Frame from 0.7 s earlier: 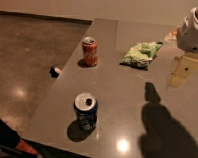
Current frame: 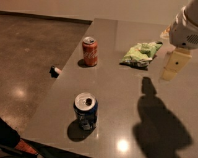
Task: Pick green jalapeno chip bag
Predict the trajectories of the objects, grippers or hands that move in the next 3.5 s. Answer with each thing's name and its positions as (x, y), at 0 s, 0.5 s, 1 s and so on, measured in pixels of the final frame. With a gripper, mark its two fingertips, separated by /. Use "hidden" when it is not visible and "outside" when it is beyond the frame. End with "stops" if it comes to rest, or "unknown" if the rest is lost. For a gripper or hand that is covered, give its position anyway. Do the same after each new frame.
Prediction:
green jalapeno chip bag: (141, 55) (141, 55) (141, 55) (141, 55) (141, 55) (142, 54) (143, 53) (144, 52)
robot gripper: (164, 81)/(162, 36) (153, 73)/(155, 37) (142, 65)/(147, 39) (139, 65)/(144, 42) (136, 65)/(141, 46) (139, 63)/(142, 49) (142, 59)/(143, 51) (144, 55)/(144, 50)

